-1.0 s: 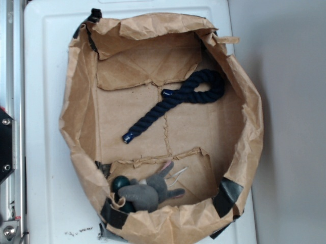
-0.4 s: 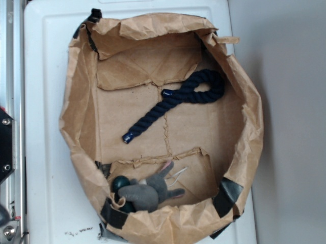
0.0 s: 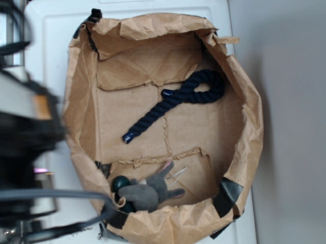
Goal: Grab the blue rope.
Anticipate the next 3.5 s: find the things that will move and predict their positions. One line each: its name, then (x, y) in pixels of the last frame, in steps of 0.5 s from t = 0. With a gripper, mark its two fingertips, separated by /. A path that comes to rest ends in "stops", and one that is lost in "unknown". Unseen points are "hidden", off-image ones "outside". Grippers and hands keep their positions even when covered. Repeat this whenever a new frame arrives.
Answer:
dark blue rope: (179, 101) (179, 101) (179, 101) (179, 101) (179, 101) (179, 101) (178, 103) (156, 107)
black robot gripper: (13, 109)/(18, 170) (102, 98)/(105, 158) (155, 90)/(158, 146) (156, 87)/(161, 138) (161, 89)/(172, 134) (151, 98)/(161, 130) (146, 112)/(153, 124) (124, 114)/(129, 126)

